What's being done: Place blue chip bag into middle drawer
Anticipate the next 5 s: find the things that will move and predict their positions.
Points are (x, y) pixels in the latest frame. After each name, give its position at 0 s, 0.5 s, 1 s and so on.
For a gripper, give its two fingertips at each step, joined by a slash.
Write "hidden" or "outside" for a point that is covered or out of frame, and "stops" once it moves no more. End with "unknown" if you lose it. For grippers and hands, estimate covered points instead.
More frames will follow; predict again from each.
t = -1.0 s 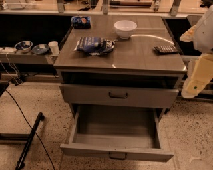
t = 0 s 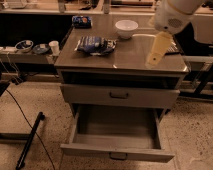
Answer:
blue chip bag: (95, 46) (95, 46) (95, 46) (95, 46) (93, 45) (90, 46) (99, 57) (118, 67) (136, 83) (129, 99) (127, 119)
robot gripper with yellow fingers: (150, 66)/(149, 23) (121, 54)/(124, 20) (111, 56)/(117, 26) (107, 59)/(113, 34) (103, 56)/(107, 44) (103, 54)/(104, 46) (110, 52)/(109, 48) (125, 56)/(123, 52) (139, 67)/(136, 62) (132, 86)/(130, 81) (131, 107)/(129, 103)

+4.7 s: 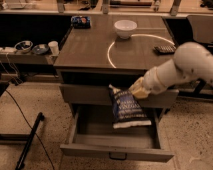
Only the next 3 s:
blue chip bag: (128, 108) (127, 125) (126, 131) (124, 134) (123, 128) (123, 120) (122, 116)
robot gripper with yellow fingers: (131, 95)/(129, 90) (131, 114)/(129, 109) (132, 121)/(130, 116) (133, 129)/(132, 124) (134, 127)/(134, 123) (135, 122)/(134, 119) (134, 119)/(134, 116)

